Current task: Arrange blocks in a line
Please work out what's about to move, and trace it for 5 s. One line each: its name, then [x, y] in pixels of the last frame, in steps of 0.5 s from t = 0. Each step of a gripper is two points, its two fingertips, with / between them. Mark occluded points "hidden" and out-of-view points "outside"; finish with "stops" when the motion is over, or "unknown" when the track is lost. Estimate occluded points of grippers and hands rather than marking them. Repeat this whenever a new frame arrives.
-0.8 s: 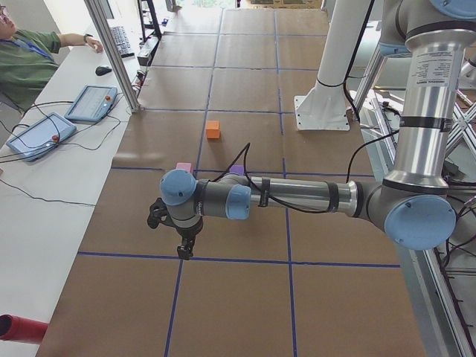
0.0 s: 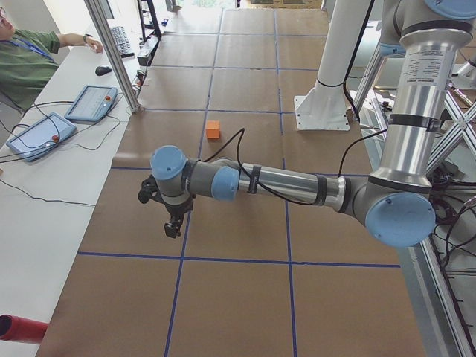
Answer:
orange block: [213, 129] [213, 129] [213, 129] [213, 129] [213, 129] [211, 130] [208, 131] [208, 141] [209, 157] [210, 173] [210, 176]
black robot gripper: [171, 237]/[177, 234] [183, 185]/[188, 183] [195, 136]/[198, 134] [203, 136]/[204, 132] [210, 135]/[210, 130] [212, 136]/[211, 129] [210, 136]/[208, 129] [210, 147]/[207, 140] [210, 163]/[208, 156] [210, 179]/[209, 172] [186, 185]/[182, 179]

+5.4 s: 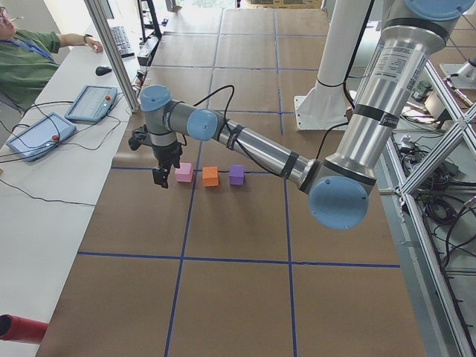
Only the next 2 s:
black robot gripper: [165, 188]/[159, 183] [174, 227]/[174, 222] [182, 263]/[187, 259] [183, 267]/[189, 263] [185, 271]/[190, 267]

